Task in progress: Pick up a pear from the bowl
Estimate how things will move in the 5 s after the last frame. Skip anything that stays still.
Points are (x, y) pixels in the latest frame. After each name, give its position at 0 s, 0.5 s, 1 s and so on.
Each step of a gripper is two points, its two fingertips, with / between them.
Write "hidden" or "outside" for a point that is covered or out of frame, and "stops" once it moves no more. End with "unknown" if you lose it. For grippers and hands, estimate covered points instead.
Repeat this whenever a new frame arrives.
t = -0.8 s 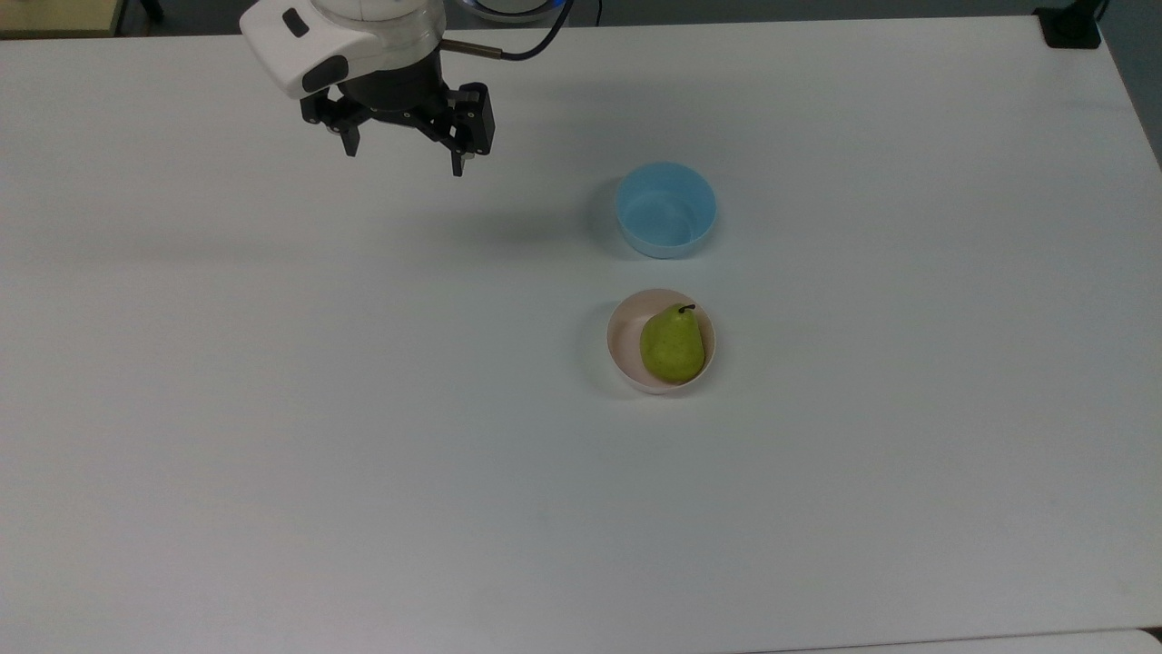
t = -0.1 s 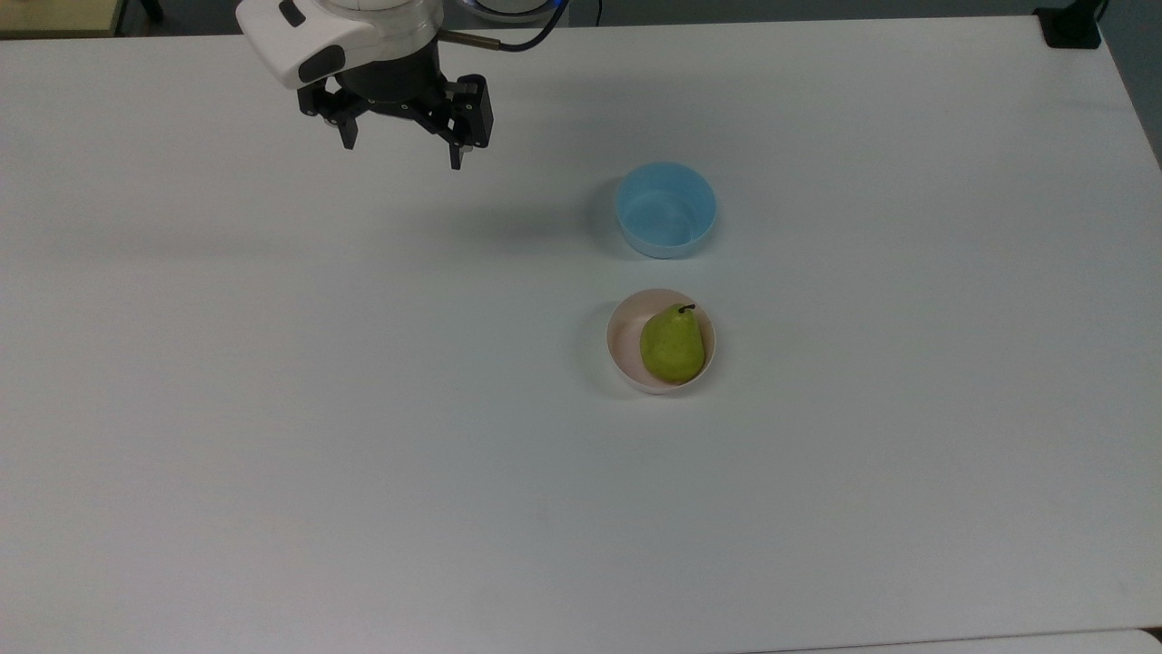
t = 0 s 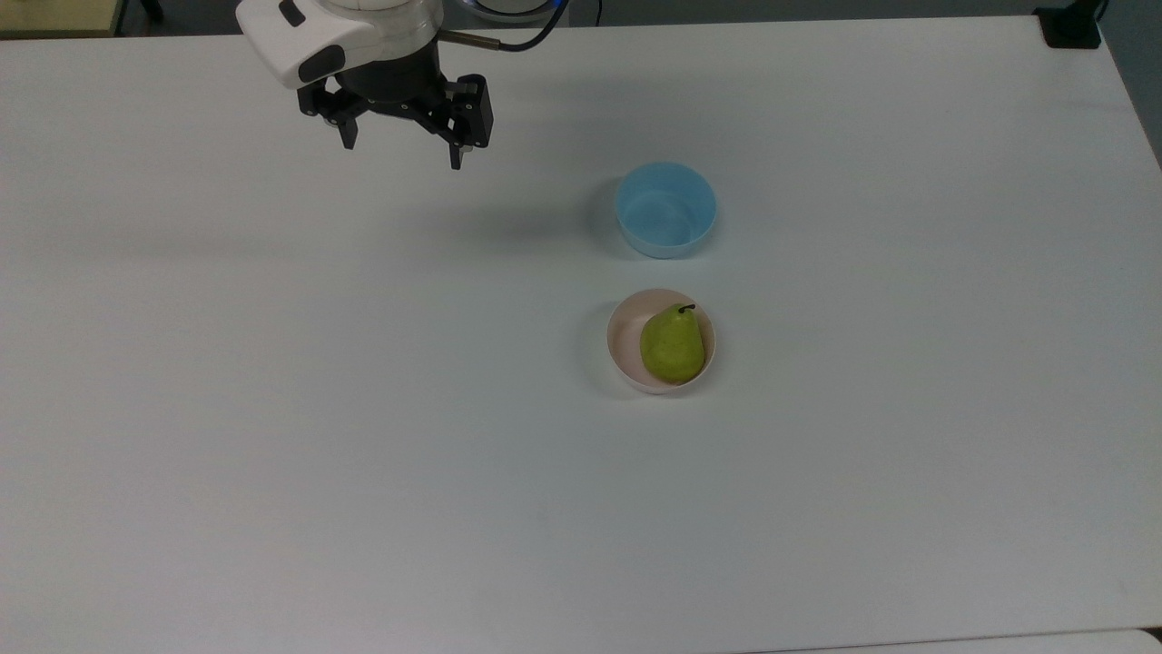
green pear: (674, 345) (674, 345) (674, 345) (674, 345) (665, 347) (656, 350) (634, 333) (542, 314) (473, 329) (460, 347) (463, 349)
gripper: (356, 143)/(452, 161) (370, 150)/(465, 166) (486, 220)/(581, 222) (619, 285)/(706, 282) (629, 325)/(705, 322) (626, 343)/(681, 341) (631, 333)/(686, 332) (518, 303)/(580, 307) (414, 310)/(474, 316) (434, 338)/(488, 342) (415, 333)/(498, 339)

